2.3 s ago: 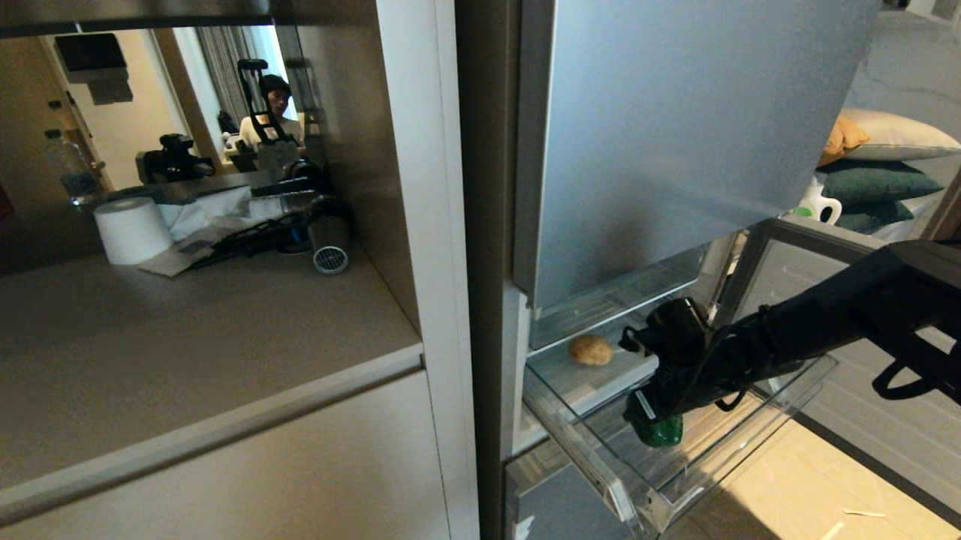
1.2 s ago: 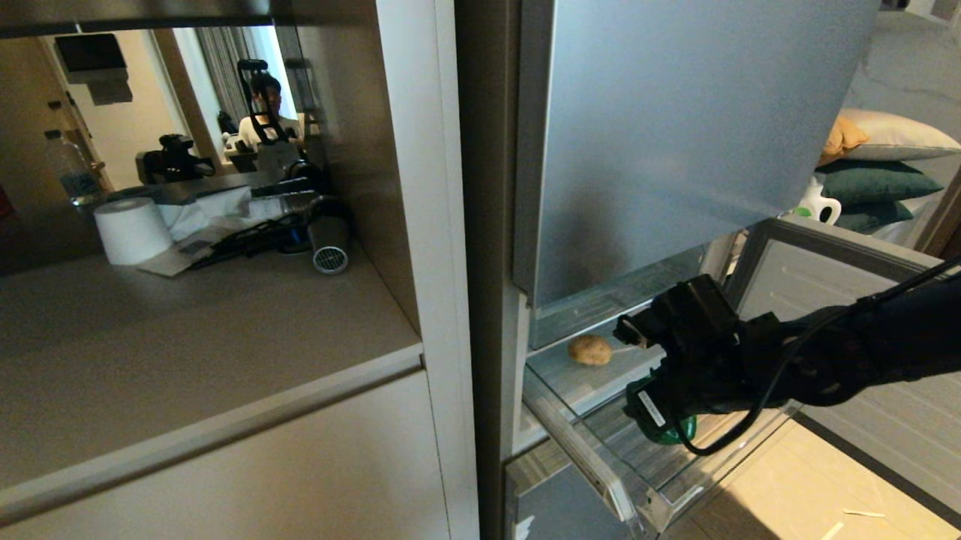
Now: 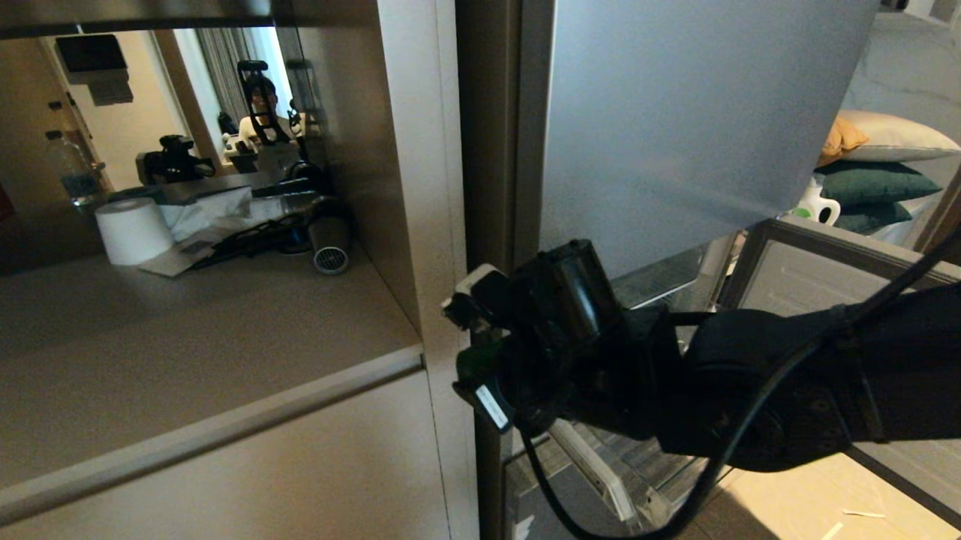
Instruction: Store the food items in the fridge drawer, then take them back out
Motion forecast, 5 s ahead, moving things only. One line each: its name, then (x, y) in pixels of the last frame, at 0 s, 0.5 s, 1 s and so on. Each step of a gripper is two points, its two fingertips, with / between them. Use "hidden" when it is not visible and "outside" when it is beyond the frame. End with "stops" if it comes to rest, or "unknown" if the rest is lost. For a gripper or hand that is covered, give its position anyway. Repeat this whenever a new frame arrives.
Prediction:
green bell pepper: (493, 372) (405, 338) (346, 329) (342, 321) (341, 320) (337, 323) (334, 326) (335, 326) (335, 326) hidden (335, 326)
robot's right gripper: (460, 380)/(503, 341) (367, 337)/(415, 301) (312, 335)/(365, 297) (319, 320)/(366, 285) (319, 318)/(366, 284) (303, 323)/(353, 287) (295, 324)/(360, 279) (287, 306)/(362, 258) (283, 290)/(364, 241) (261, 320)/(351, 260) (329, 422)/(412, 340)

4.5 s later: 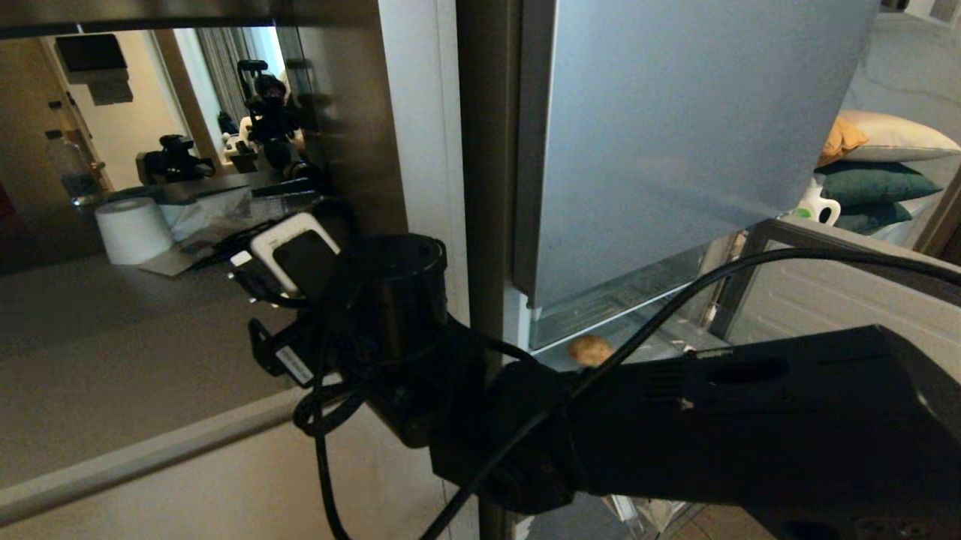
robot's right gripper: (261, 316)/(351, 257) (321, 412)/(405, 332) (454, 504)/(531, 395) (580, 470)/(655, 394) (677, 428)/(765, 412) (743, 403)/(821, 405) (728, 381)/(785, 369) (693, 365)/(741, 350) (654, 357)/(696, 341) (631, 351)/(670, 335) (614, 351)/(651, 333)

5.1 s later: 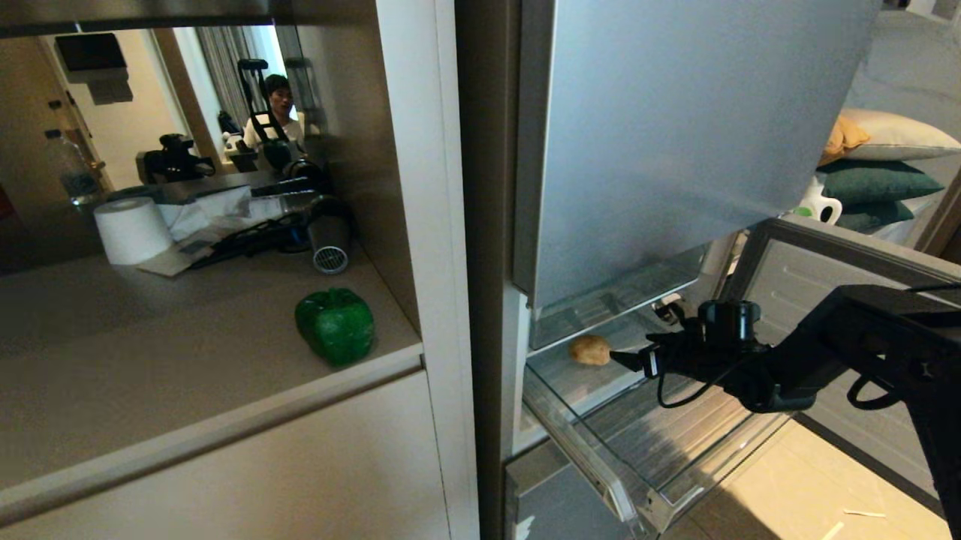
robot's right gripper: (613, 350)/(650, 333) (605, 353)/(641, 336) (599, 356)/(635, 338) (592, 357)/(628, 338) (591, 362)/(626, 343) (596, 361)/(631, 342) (604, 360)/(640, 342) (614, 355)/(650, 338) (607, 351)/(642, 333) (595, 353)/(627, 335) (592, 366)/(623, 346)

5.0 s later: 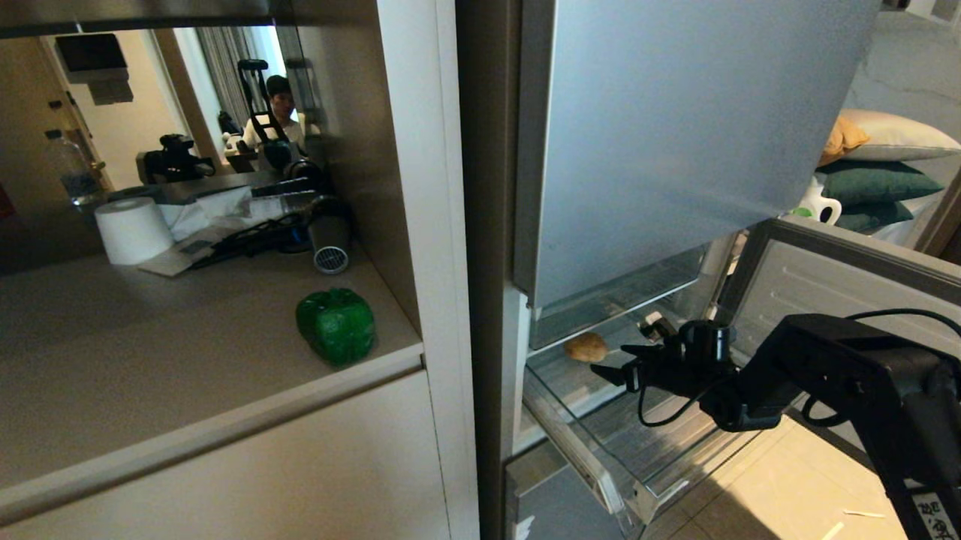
potato: (586, 347) (590, 349) (590, 349) (590, 349) (590, 349) (590, 349) (590, 350) (587, 351) (588, 355) (596, 357) (621, 349)
robot's right gripper: (592, 366)/(623, 346) (604, 382)/(634, 361) (600, 361)/(632, 341) (595, 352)/(627, 333) (585, 353)/(616, 334) (578, 355)/(608, 336) (576, 355)/(606, 335) (579, 352)/(601, 337) (583, 356)/(601, 344) (598, 359)/(616, 347) (609, 353)/(628, 340)

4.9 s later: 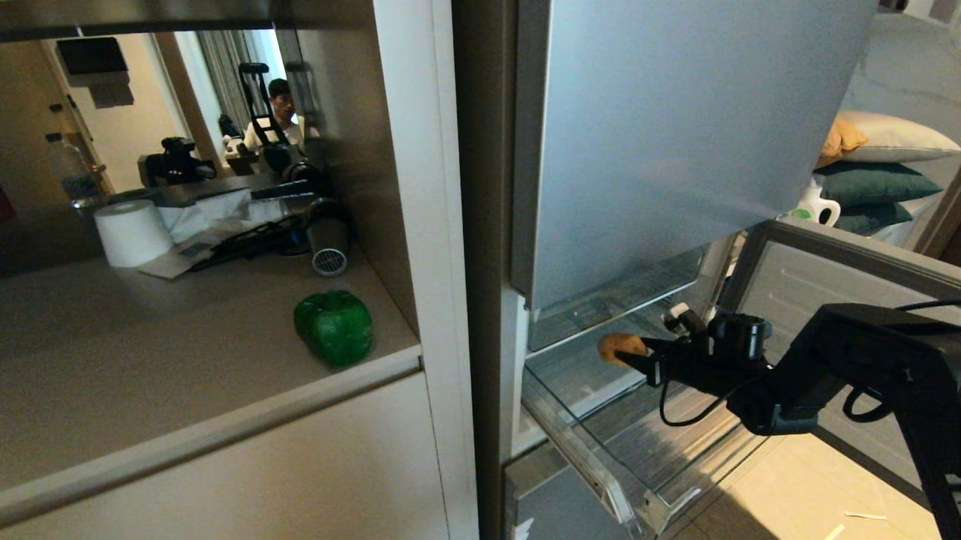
potato: (623, 349) (608, 349) (628, 342) (646, 366) (665, 375) (644, 409) (560, 408) (497, 380) (493, 381) (520, 409) (532, 422)
robot's right gripper: (611, 352)/(630, 340) (610, 348)/(629, 335) (623, 345)/(643, 331) (644, 367)/(665, 350) (670, 382)/(693, 361) (652, 424)/(671, 391) (562, 420)/(584, 380) (495, 388)/(519, 352) (493, 396)/(518, 353) (525, 431)/(548, 380) (540, 443)/(563, 388)

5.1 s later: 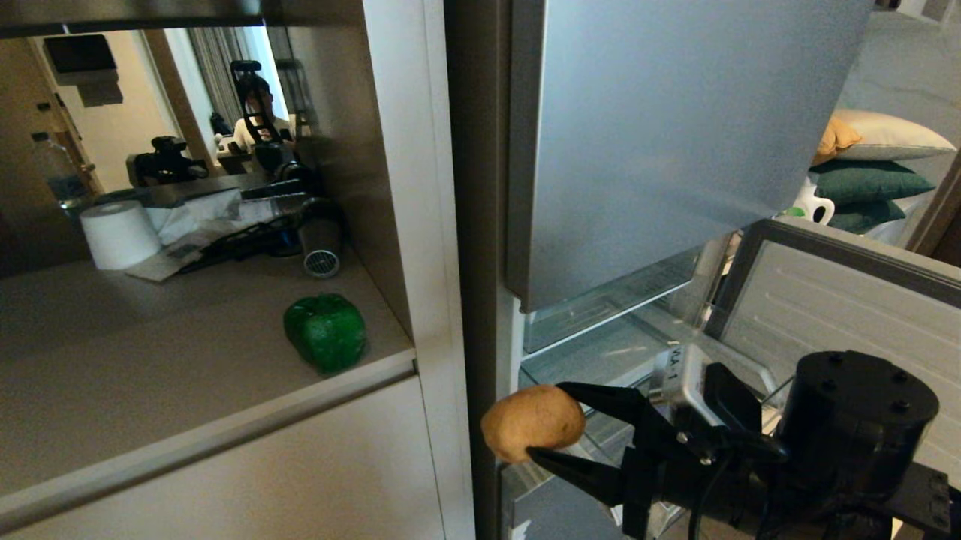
green bell pepper: (324, 332) (454, 313) (478, 312) hidden hidden hidden (478, 312) stops
potato: (533, 423) (531, 426) (478, 366) (403, 328) (391, 310) (384, 294) (384, 302) (393, 315) hidden hidden hidden
robot's right gripper: (540, 444)/(563, 389) (539, 454)/(561, 397) (480, 391)/(510, 334) (393, 344)/(432, 299) (362, 308)/(401, 267) (355, 305)/(391, 269) (352, 312)/(389, 275) (343, 319)/(395, 267) (324, 313)/(387, 252) (333, 314)/(394, 252) (419, 326)/(422, 322)

